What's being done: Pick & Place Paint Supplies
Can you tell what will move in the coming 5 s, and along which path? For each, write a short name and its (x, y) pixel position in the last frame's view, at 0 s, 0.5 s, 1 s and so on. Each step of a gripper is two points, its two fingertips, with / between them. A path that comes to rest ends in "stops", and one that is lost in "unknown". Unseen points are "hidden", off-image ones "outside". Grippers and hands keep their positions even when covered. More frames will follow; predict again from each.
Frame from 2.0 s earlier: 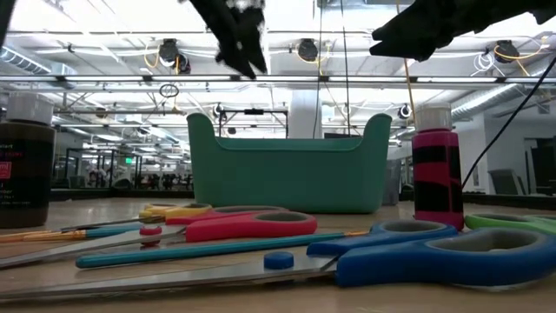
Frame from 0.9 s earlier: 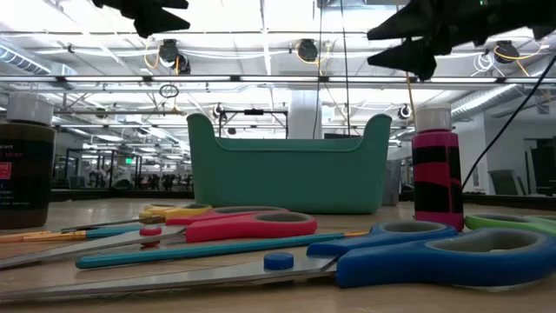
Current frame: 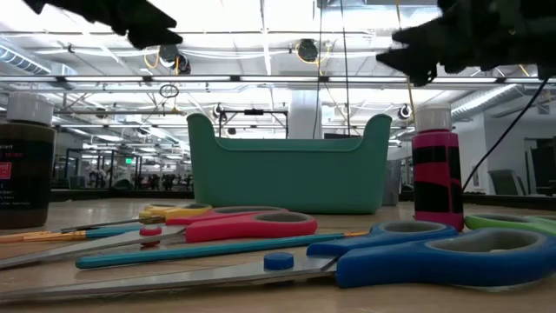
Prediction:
pink paint bottle: (437, 168) (437, 168) (437, 168) (437, 168) (437, 168) (437, 168) (437, 168) (437, 168) (435, 166) (428, 147) (427, 101)
robot's left gripper: (183, 39)/(176, 24) (159, 33)/(151, 16) (161, 26)/(154, 6) (167, 38)/(163, 19) stops
robot's right gripper: (391, 27)/(380, 47) (435, 100)/(413, 112) (470, 148)/(447, 159) (490, 163)/(456, 175) (498, 166)/(457, 180) (485, 173)/(443, 188) (470, 187)/(430, 199) (456, 190)/(417, 202) (448, 191)/(421, 199) (433, 170)/(416, 180) (420, 124)/(404, 138)

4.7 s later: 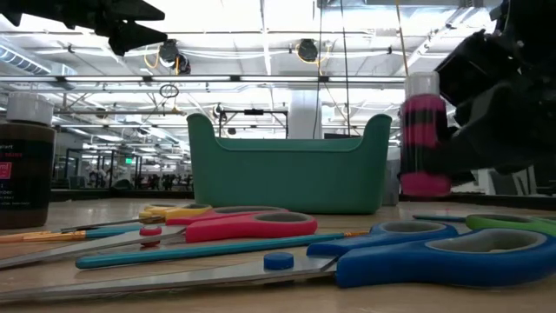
pink paint bottle: (424, 136) (429, 79) (420, 36) (408, 21) (405, 14) (397, 14) (381, 57) (378, 61) (377, 55) (375, 67) (362, 79)
robot's left gripper: (169, 38)/(166, 18) (169, 38)/(166, 18) (169, 38)/(166, 18) (169, 38)/(166, 18) (169, 38)/(166, 18) (169, 37)/(166, 18) (180, 34)/(179, 8) (216, 40)/(216, 10) (271, 28)/outside (323, 7)/outside (336, 37)/(337, 8)
robot's right gripper: (429, 159)/(412, 170) (421, 96)/(404, 112) (419, 47)/(404, 66) (398, 35)/(390, 51) (397, 29)/(392, 43) (393, 21)/(390, 35) (382, 65)/(382, 75) (374, 88)/(374, 96) (376, 70)/(373, 79) (374, 76)/(373, 84) (361, 95)/(362, 102)

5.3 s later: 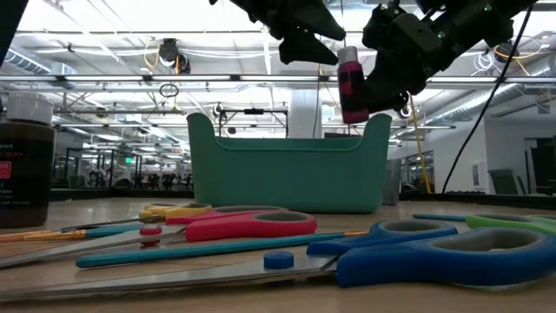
pink paint bottle: (352, 85) (352, 85) (352, 87) (351, 84) (305, 50) (277, 75) (274, 119) (275, 154) hidden hidden hidden
teal plastic bin: (289, 170) (289, 170) (289, 170) (289, 170) (289, 170) (289, 170) (289, 170) (289, 170) (291, 170) (299, 168) (301, 168)
robot's left gripper: (336, 61)/(341, 38) (342, 68)/(348, 46) (350, 72)/(356, 55) (350, 65)/(352, 57) (301, 24)/(303, 18) (270, 59)/(273, 55) (267, 107)/(271, 104) (276, 136)/(281, 135) (281, 144)/(285, 144) (279, 152)/(284, 152) (280, 152)/(284, 152)
robot's right gripper: (355, 101)/(355, 108) (355, 102)/(356, 108) (356, 103)/(356, 109) (356, 103)/(357, 109) (351, 93)/(351, 103) (352, 84)/(352, 94) stops

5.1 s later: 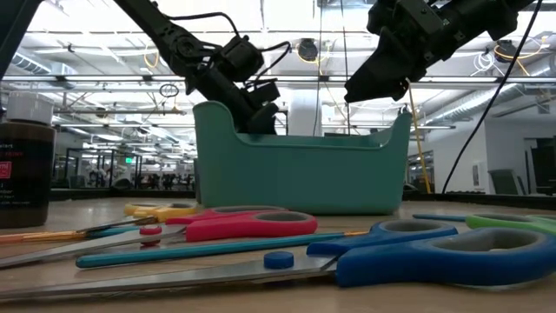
teal plastic bin: (301, 168) (301, 168) (301, 168) (301, 168) (301, 168) (301, 168) (296, 169) (292, 169) stops
robot's left gripper: (281, 152)/(286, 152) (281, 154)/(286, 154) (281, 155)/(285, 155) (279, 155)/(285, 155) (277, 152)/(285, 152) (265, 109)/(273, 104) (243, 134)/(242, 126) (239, 147)/(242, 149) (242, 142)/(245, 144) (232, 95)/(233, 89) (184, 53)/(174, 36)

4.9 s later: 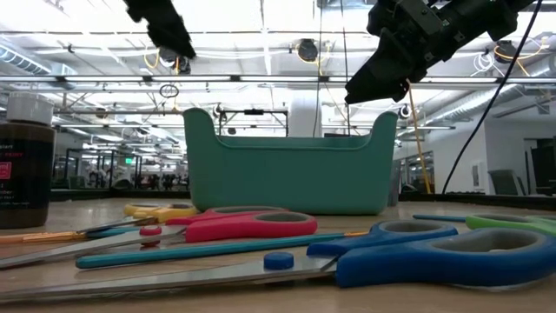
robot's left gripper: (196, 58)/(190, 43) (120, 60)/(98, 28) (94, 52)/(62, 12) (54, 103)/(14, 78) (52, 109)/(16, 85) (61, 105)/(17, 82) (56, 127)/(4, 114) (63, 130)/(14, 119) (55, 130)/(11, 119) (43, 128)/(11, 120) (48, 127)/(22, 121)

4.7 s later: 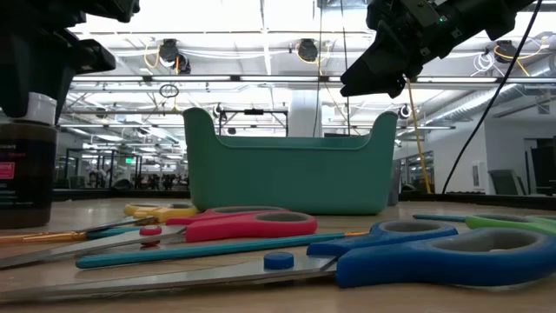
brown paint bottle: (26, 163) (28, 163) (31, 163) (33, 162) (36, 160) (45, 157) (69, 128) (82, 114) (101, 102) (123, 95) (145, 89)
robot's left gripper: (49, 128)/(19, 121) (50, 127)/(20, 121) (52, 127)/(23, 121) (53, 127)/(27, 121) (58, 125)/(34, 118) (66, 126)/(47, 120) (81, 96)/(65, 86) (95, 89)/(82, 78) (111, 80)/(101, 69) (127, 61)/(121, 48) (148, 64)/(146, 55)

